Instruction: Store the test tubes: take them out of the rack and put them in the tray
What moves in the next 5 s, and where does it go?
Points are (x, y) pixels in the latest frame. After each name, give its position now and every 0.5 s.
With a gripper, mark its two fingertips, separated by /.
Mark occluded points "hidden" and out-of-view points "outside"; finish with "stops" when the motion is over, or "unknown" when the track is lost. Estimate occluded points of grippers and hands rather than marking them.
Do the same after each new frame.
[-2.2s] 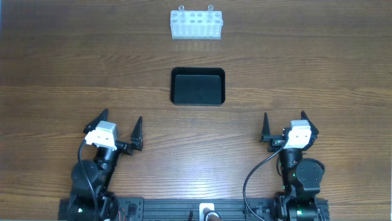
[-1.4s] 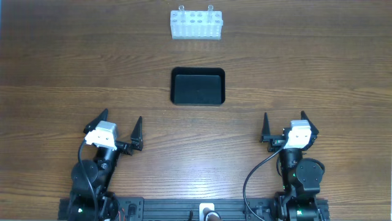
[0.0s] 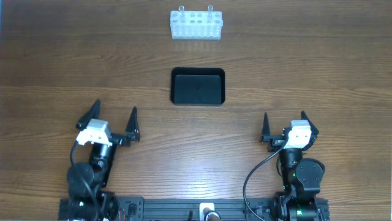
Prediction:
left gripper: (99, 99)/(135, 107) (122, 71)/(159, 77) (146, 42)/(182, 46) (168, 17)/(203, 21) (170, 15)/(205, 16) (170, 15)/(204, 15) (170, 15)/(202, 15) (171, 16)/(200, 15) (173, 15)/(198, 14) (175, 15)/(194, 14) (178, 15)/(191, 15)

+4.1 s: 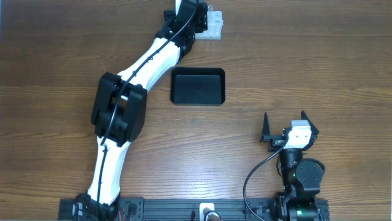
left gripper: (173, 15)/(197, 14) (176, 15)/(194, 14) (178, 15)/(190, 15) (181, 15)/(187, 15) (180, 15)/(185, 15) (179, 15)/(184, 15) (179, 15)/(184, 15) (177, 14)/(182, 14) (170, 12)/(176, 12) (171, 26)/(177, 26) (181, 56)/(186, 55)

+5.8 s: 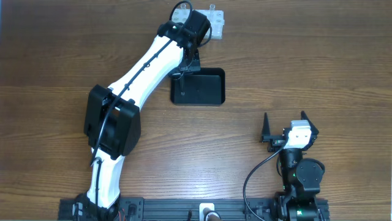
left gripper: (180, 73)/(186, 73) (178, 76)/(184, 76) (178, 77)/(184, 77) (177, 72)/(186, 72) (176, 64)/(190, 64) (182, 23)/(197, 25) (178, 8)/(191, 9) (181, 9)/(192, 9) (183, 9)/(190, 10) stops

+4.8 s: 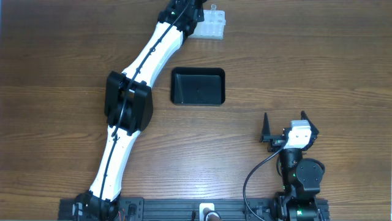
clear test tube: hidden hidden (178, 21) (194, 67) (190, 75) (188, 82) (187, 84) (187, 86) (186, 87) stops
left gripper: (183, 9)/(188, 9) outside (173, 12)/(179, 12) (190, 57)/(195, 56) (187, 63)/(193, 63) (185, 69)/(191, 69) (185, 71)/(190, 71) (184, 72)/(190, 72) (184, 73)/(189, 73) (184, 74)/(189, 74) (182, 74)/(193, 74)

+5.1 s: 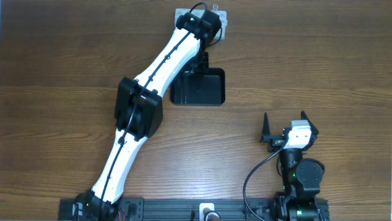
left gripper: (181, 74)/(194, 74) (178, 34)/(194, 34) outside outside outside (92, 100)/(133, 111) (103, 104)/(139, 115) (104, 107)/(138, 117) (94, 107)/(131, 114) stops

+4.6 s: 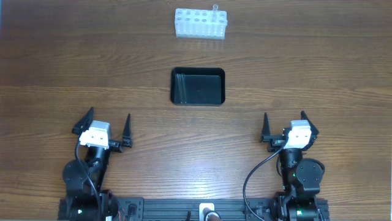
right gripper: (266, 112)/(303, 110) (266, 112)/(303, 110) (266, 111)/(303, 109) (250, 90)/(287, 89) (222, 56)/(261, 55) (194, 22)/(235, 21) (183, 12)/(222, 14) (195, 14)/(230, 20) (198, 12)/(231, 14) (203, 14)/(232, 13) (207, 12)/(227, 12)

